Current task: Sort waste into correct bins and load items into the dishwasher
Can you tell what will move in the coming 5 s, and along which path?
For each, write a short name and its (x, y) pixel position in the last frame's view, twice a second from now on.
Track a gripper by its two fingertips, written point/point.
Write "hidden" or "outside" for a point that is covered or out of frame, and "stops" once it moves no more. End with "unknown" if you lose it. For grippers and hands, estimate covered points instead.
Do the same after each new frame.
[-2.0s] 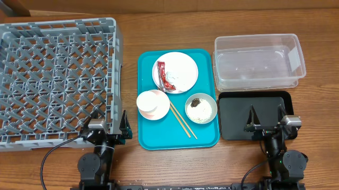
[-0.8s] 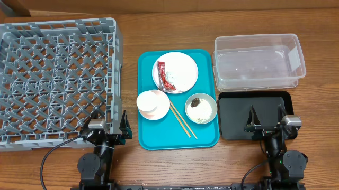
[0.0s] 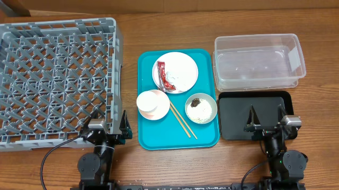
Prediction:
red wrapper: (165, 77) (165, 77) (165, 77) (165, 77) (165, 77) (165, 77) (166, 77) (167, 77) (183, 75) (210, 73) (238, 71)
crumpled white napkin: (172, 77) (172, 77) (172, 77) (172, 77) hidden hidden hidden hidden hidden hidden (227, 69)
robot's left gripper: (97, 112)/(124, 111) (97, 112)/(124, 111) (90, 119)/(118, 113) (89, 128)/(118, 120) stops
robot's right gripper: (251, 106)/(279, 106) (247, 108)/(272, 107) (243, 82)/(267, 82) (212, 71)/(234, 64) (172, 72)/(192, 62) (174, 87)/(179, 84) (220, 51)/(221, 51) (195, 50)/(213, 50) (164, 86)/(173, 82) (185, 75)/(185, 75) (239, 62)/(241, 63)

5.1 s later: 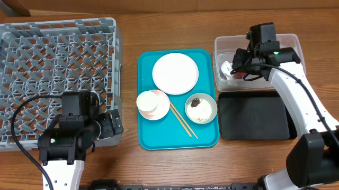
grey bowl: (201, 108) (201, 108) (201, 109) (205, 109) (225, 105) (244, 101) (257, 102) (256, 102) (249, 99) (242, 96) (202, 82)
white rice: (200, 111) (200, 111) (200, 112) (205, 114) (227, 117) (249, 120) stops
brown food scrap: (195, 102) (195, 102) hidden hidden hidden hidden (262, 115) (262, 115) (262, 115) (262, 115) hidden
robot's right gripper: (237, 63)/(241, 64) (201, 88)/(215, 86) (178, 116)/(190, 112) (188, 115)/(188, 115) (220, 92)/(220, 92) (246, 93)/(246, 93) (267, 92)/(267, 92) (262, 92)/(262, 92) (249, 95)/(249, 95) (239, 89)/(239, 89) (182, 79)/(182, 79)

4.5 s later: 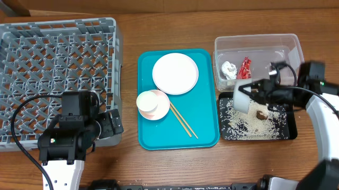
grey bowl: (242, 96) (202, 82) (177, 75) (174, 77) stops
white cup: (148, 102) (148, 102) (148, 102) (148, 102) (150, 102) (161, 98) (183, 77) (179, 81) (175, 86) (148, 93) (98, 104)
robot's left gripper: (89, 127)/(118, 120) (89, 127)/(118, 119) (89, 127)/(118, 119) (89, 127)/(118, 119) (89, 127)/(118, 119) (89, 127)/(118, 120) (130, 91)/(150, 91) (167, 79)/(174, 94) (175, 81)/(179, 93) (149, 84)/(160, 87) (76, 115)/(89, 104)
robot's right gripper: (239, 89)/(239, 89) (182, 79)/(182, 79) (170, 87)/(174, 83) (159, 87)/(167, 84) (157, 104)/(160, 103) (170, 94)/(170, 94) (190, 82)/(191, 82) (181, 87)/(181, 87) (180, 88)/(180, 88) (195, 82)/(204, 85) (239, 86)/(250, 91)

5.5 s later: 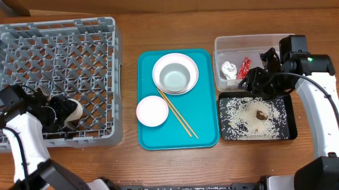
pink bowl: (152, 111) (152, 111) (152, 111) (152, 110) (153, 108) (153, 105) (150, 107) (118, 75) (97, 71) (86, 74) (81, 86)
robot's left gripper: (64, 118)/(76, 105) (54, 98)/(73, 79) (143, 96)/(168, 100) (169, 121)/(178, 125) (165, 108)/(179, 114) (163, 113)/(170, 116) (164, 111)/(164, 111) (120, 77)/(120, 77) (96, 71)/(96, 71) (84, 76)/(84, 75) (75, 91)/(80, 80)
robot's right gripper: (240, 87)/(251, 92) (243, 90)/(257, 94) (246, 91)/(267, 97) (247, 92)/(268, 98) stops

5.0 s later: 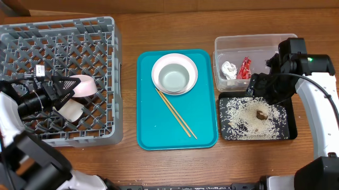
grey bowl: (174, 78) (174, 78) (174, 78) (174, 78) (174, 78) (174, 78) (166, 74) (129, 55) (97, 42) (85, 52) (84, 63)
robot's left gripper: (75, 91)/(80, 80) (110, 109)/(135, 104) (108, 137)/(126, 134) (103, 129)/(130, 123) (139, 67)/(167, 69) (183, 79)/(198, 84) (188, 85)/(188, 85) (135, 36)/(135, 36) (99, 40)/(99, 40) (79, 50)/(79, 48) (58, 60)/(57, 50)

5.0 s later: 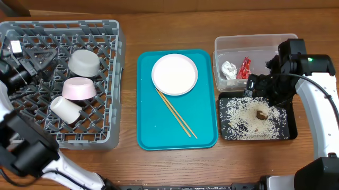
wooden chopstick: (173, 113) (173, 113) (173, 113) (171, 114) (160, 116) (151, 111) (137, 105) (122, 100) hidden hidden hidden
wooden chopstick: (179, 115) (179, 115) (179, 115) (181, 113) (184, 110) (184, 110) (184, 110) (184, 110) (184, 110) (179, 113) (170, 118)
white plate: (175, 74) (175, 74) (175, 74) (175, 74) (175, 74) (175, 74) (175, 74) (175, 74) (175, 74) (178, 74) (183, 72)
robot's left gripper: (58, 60)/(57, 50) (105, 82)/(127, 68) (150, 111)/(174, 105) (156, 122)/(177, 118) (164, 124)/(164, 124) (149, 109)/(149, 109) (104, 84)/(105, 84) (111, 87)/(128, 85) (168, 100)/(186, 98) (173, 116)/(188, 115) (169, 121)/(169, 121)

